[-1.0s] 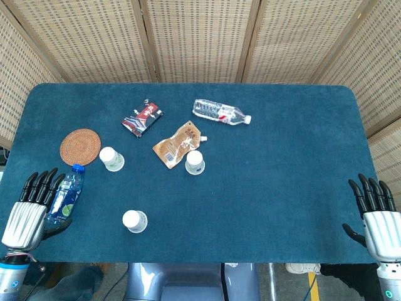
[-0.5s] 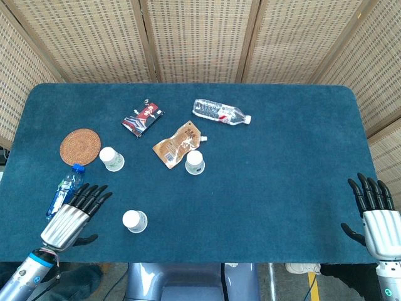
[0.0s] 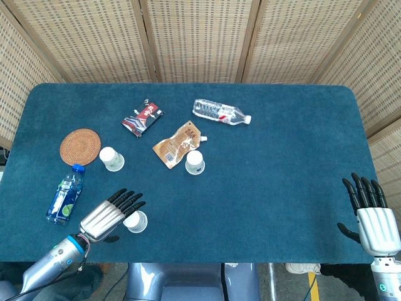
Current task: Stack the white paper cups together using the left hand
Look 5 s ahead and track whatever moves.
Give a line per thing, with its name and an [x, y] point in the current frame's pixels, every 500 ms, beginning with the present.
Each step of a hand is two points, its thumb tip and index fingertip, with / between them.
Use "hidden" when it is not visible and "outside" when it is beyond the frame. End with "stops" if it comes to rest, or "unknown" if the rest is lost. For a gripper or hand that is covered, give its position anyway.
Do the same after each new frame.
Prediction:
white paper cup: [135, 221] [135, 221] [143, 205] [168, 159] [184, 154] [191, 154] [193, 158] [195, 161] stops
left robot hand: [119, 238]/[146, 203] [128, 229]/[142, 212] [134, 212]/[146, 196] [160, 168]/[170, 149] [178, 162]/[188, 145] [186, 161]/[194, 144] [185, 166]/[200, 139] [162, 157]/[179, 116] [101, 169]/[110, 130] [102, 169]/[108, 143] [108, 162]/[111, 145]
right robot hand: [338, 224]/[343, 179] [339, 223]/[345, 177] [339, 222]/[345, 177] [341, 217]/[347, 173] [345, 217]/[352, 172] [347, 216]/[354, 172] [347, 216]/[355, 172] [347, 218]/[355, 172] [340, 218]/[345, 174] stops

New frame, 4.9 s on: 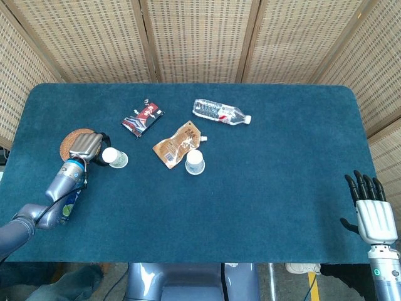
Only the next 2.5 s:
white paper cup: [115, 157] [122, 150] [174, 146] [193, 150] [195, 152] [195, 155]
left robot hand: [107, 164]/[110, 146] [113, 157]/[115, 139] [163, 153]/[168, 133] [182, 156]/[187, 137] [186, 158]/[189, 139] [184, 161]/[193, 138]
right robot hand: [341, 219]/[346, 175] [340, 219]/[345, 175] [343, 218]/[348, 174] [348, 216]/[356, 173] [349, 216]/[358, 172] [351, 216]/[360, 172]

